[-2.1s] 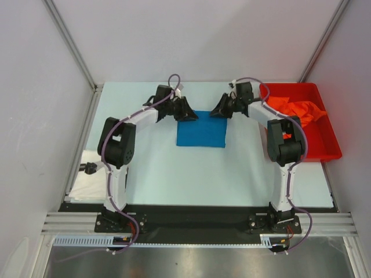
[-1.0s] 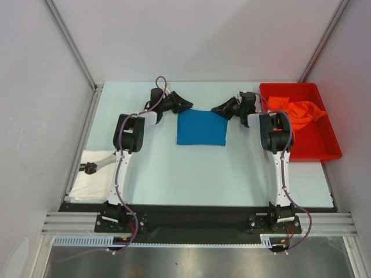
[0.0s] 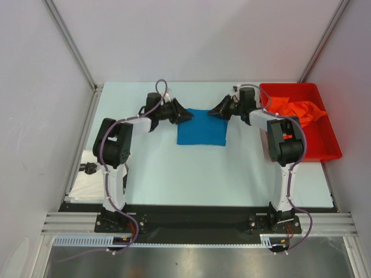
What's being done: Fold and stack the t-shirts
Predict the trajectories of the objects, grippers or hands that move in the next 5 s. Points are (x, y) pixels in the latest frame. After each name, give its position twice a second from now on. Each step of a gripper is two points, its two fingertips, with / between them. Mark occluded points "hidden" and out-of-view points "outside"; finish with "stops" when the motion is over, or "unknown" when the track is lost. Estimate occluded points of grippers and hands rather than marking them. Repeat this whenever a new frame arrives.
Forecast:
robot's left gripper: (191, 118)/(194, 115) (191, 135)/(193, 133) (190, 136)/(191, 134) (187, 139)/(189, 137) (182, 144)/(185, 142) (155, 123)/(163, 119) (145, 141)/(151, 135) (131, 145)/(137, 137) (132, 150)/(139, 139) (155, 145)/(161, 131) (179, 129)/(185, 115)
robot's right gripper: (208, 113)/(208, 113) (211, 136)/(211, 136) (223, 141)/(223, 141) (196, 143)/(196, 143) (220, 145)/(221, 145) (189, 149)/(202, 138) (186, 150)/(193, 139) (180, 148)/(184, 139) (181, 140)/(181, 140) (187, 131)/(187, 131) (189, 131)/(189, 131)

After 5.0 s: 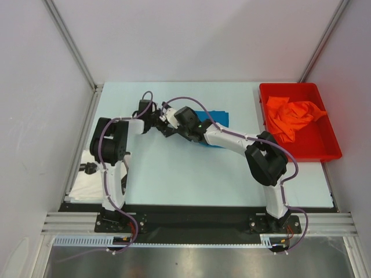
blue t-shirt: (203, 128) (205, 128) (207, 127) (199, 129) (180, 133) (162, 140) (133, 146) (118, 148) (108, 147) (107, 149) (108, 155)
robot's left gripper: (179, 130)/(184, 116) (180, 124)/(188, 112) (185, 123)/(191, 113) (189, 118)/(189, 118) (168, 116)/(168, 116) (143, 125)/(143, 125) (112, 130)/(112, 130) (93, 133)/(93, 133) (81, 134)/(81, 134) (78, 137)/(78, 137) (81, 150)/(81, 150)
robot's right gripper: (189, 131)/(189, 131) (192, 127)/(192, 127) (194, 124)/(194, 124) (192, 127)/(198, 122) (216, 137)/(229, 131) (227, 160)/(241, 155) (227, 162)/(242, 157) (226, 164)/(241, 158) (225, 166)/(240, 159) (223, 167)/(238, 161) (221, 168)/(235, 161)

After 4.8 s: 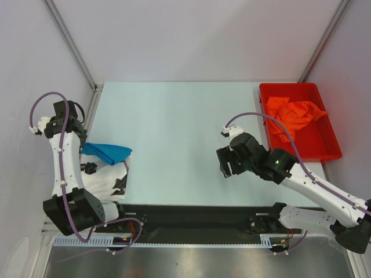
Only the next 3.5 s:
blue t-shirt: (107, 153) (108, 158) (108, 163) (107, 166) (104, 170) stops
robot's left gripper: (79, 146)/(79, 146) (82, 157)/(82, 157) (83, 170)/(83, 170) (82, 177)/(82, 177) (78, 188)/(81, 180) (97, 162)/(107, 144) (118, 155)/(129, 145) (169, 170)/(181, 168)
robot's right gripper: (221, 168)/(236, 161) (221, 169)/(235, 161) (221, 169)/(235, 162) (220, 170)/(235, 162) (220, 170)/(235, 162) (218, 170)/(233, 163) (214, 164)/(230, 159) (225, 170)/(237, 177)

